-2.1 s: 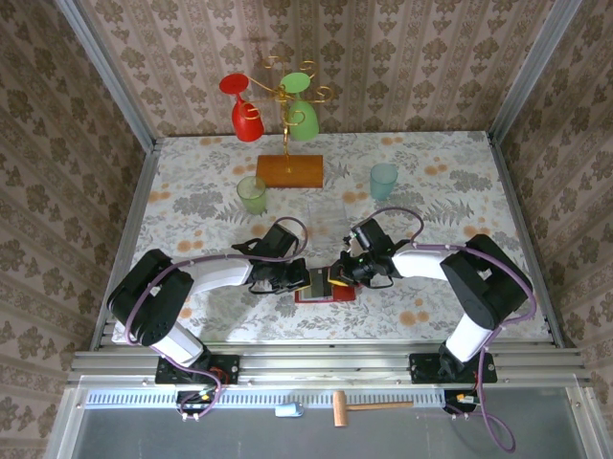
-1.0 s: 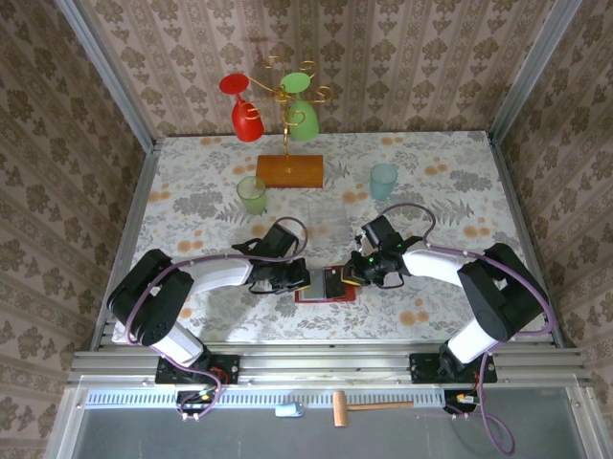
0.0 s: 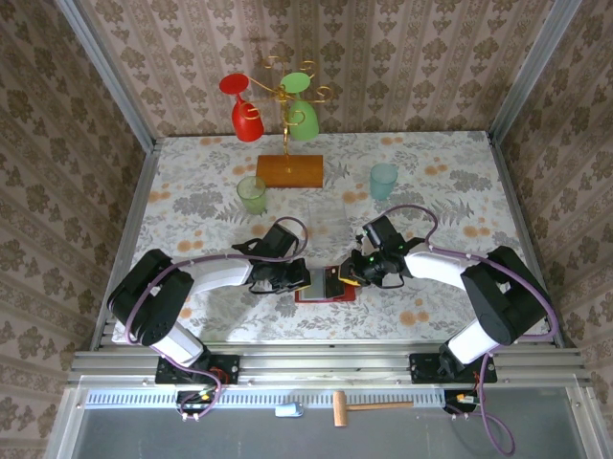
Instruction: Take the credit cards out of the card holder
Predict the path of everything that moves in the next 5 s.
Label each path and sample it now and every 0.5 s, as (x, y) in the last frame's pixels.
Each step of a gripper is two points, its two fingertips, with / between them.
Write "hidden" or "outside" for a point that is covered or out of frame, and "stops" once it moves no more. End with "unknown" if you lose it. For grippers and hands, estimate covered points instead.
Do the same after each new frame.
black credit card: (334, 282) (334, 282) (336, 280) (343, 273) (352, 258) (349, 244) (337, 230) (331, 221) (331, 227) (331, 232) (329, 237)
robot's left gripper: (307, 284)/(309, 283) (307, 284)/(309, 283) (308, 283)/(309, 282) (297, 260)/(299, 259) (281, 258)/(284, 257) (279, 259)/(282, 258) (278, 259)/(280, 258) (273, 263)/(276, 262) stops
robot's right gripper: (340, 277)/(343, 278) (340, 279)/(342, 280) (341, 277)/(342, 277) (348, 268)/(348, 268) (354, 254)/(354, 254) (352, 241)/(352, 241) (339, 226)/(339, 226) (331, 216)/(331, 216) (332, 222)/(332, 222) (331, 228)/(331, 228) (330, 232)/(330, 231)

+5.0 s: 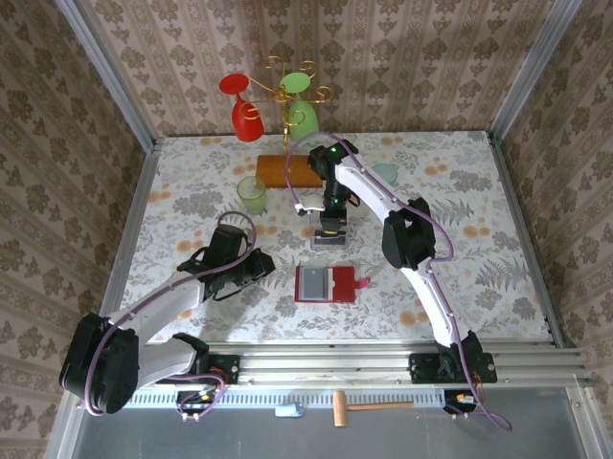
robot's left gripper: (271, 267)/(273, 266) (271, 267)/(273, 266) (272, 270)/(274, 268) (272, 269)/(274, 268) (273, 270)/(275, 268) (281, 270)/(283, 268) (288, 270)/(291, 269) (295, 273)/(297, 272) (298, 279)/(300, 278) stops
robot's right gripper: (330, 232)/(330, 231) (330, 229)/(330, 228) (329, 223)/(329, 220) (327, 220)/(327, 220) (327, 223)/(327, 223) (329, 214)/(329, 214) (337, 232)/(337, 232) (326, 260)/(328, 261) (322, 270)/(325, 270) (317, 271)/(321, 272) (314, 278)/(320, 279)

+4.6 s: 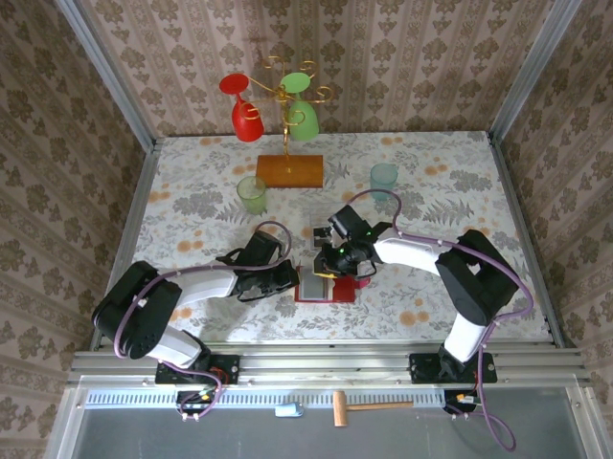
robot's left gripper: (297, 282)/(298, 282) (297, 283)/(298, 283) (297, 283)/(298, 283) (297, 283)/(298, 283) (296, 284)/(297, 283) (298, 279)/(302, 277) (301, 278)/(306, 274) (302, 281)/(309, 277) (304, 283)/(311, 278) stops

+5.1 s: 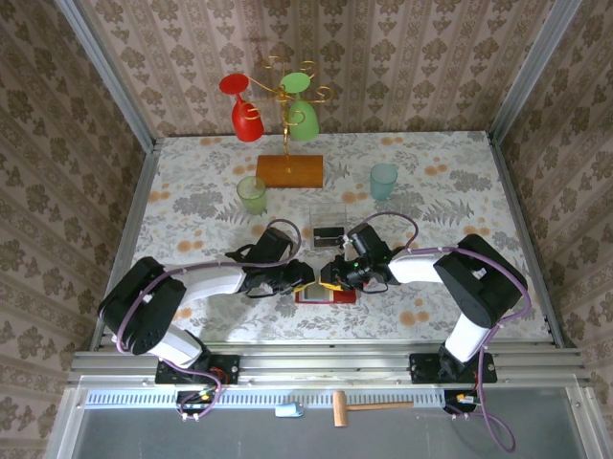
robot's left gripper: (306, 284)/(314, 280) (305, 285)/(313, 281) (308, 285)/(315, 281) (310, 284)/(316, 280) (314, 278)/(320, 274) (324, 274)/(331, 270) (335, 274)/(344, 271) (337, 277)/(348, 272) (338, 276)/(350, 271) (328, 270)/(339, 264) (309, 275)/(319, 269)
robot's right gripper: (320, 281)/(325, 283) (321, 281)/(325, 283) (321, 281)/(326, 283) (321, 280)/(326, 283) (329, 271)/(334, 274) (344, 262)/(349, 265) (354, 261)/(359, 265) (357, 265)/(363, 268) (357, 265)/(363, 268) (356, 266)/(362, 269) (338, 274)/(344, 278)

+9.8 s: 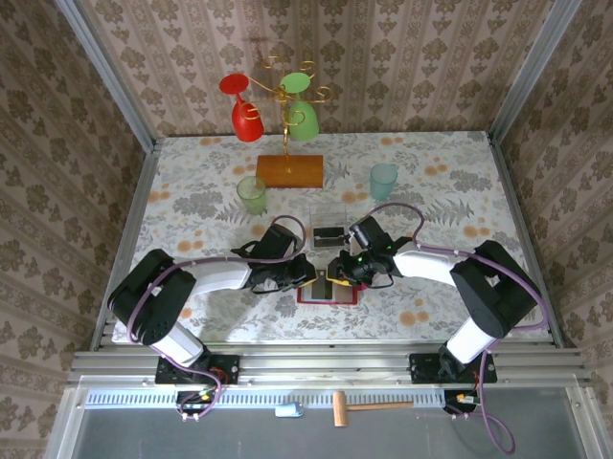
black credit card: (322, 284) (322, 284) (322, 284) (323, 284) (324, 284) (334, 284) (339, 284) stops
robot's right gripper: (329, 277)/(335, 279) (328, 280)/(334, 282) (327, 280)/(332, 282) (328, 282)/(331, 283) (332, 281)/(333, 281) (342, 279)/(343, 279) stops

